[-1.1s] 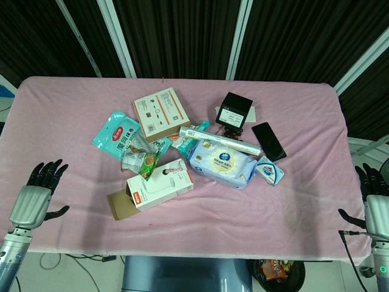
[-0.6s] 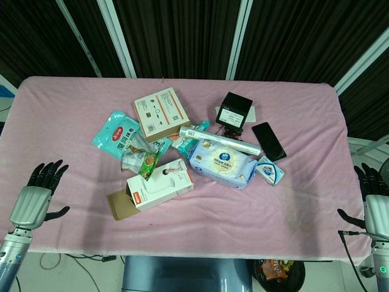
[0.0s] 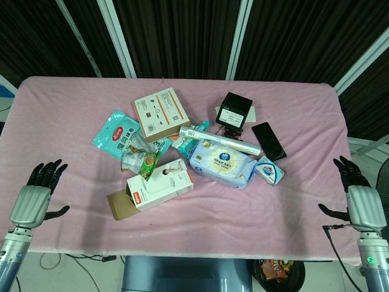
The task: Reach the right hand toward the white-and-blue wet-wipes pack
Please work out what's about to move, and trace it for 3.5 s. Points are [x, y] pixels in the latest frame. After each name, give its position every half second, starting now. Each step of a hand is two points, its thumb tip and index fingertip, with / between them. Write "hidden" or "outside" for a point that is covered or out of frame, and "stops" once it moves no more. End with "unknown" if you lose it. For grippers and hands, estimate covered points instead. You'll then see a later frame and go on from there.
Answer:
white-and-blue wet-wipes pack: [222, 164] [222, 164] [222, 164] [222, 164] [221, 166] [231, 159] [261, 163] [278, 180]
right robot hand: [318, 204]/[334, 159] [270, 189]/[275, 144] [244, 187]/[242, 144] [234, 181]/[230, 141] [230, 183]/[226, 148] [239, 178]/[238, 142] [267, 188]/[273, 148] [286, 208]/[293, 167]

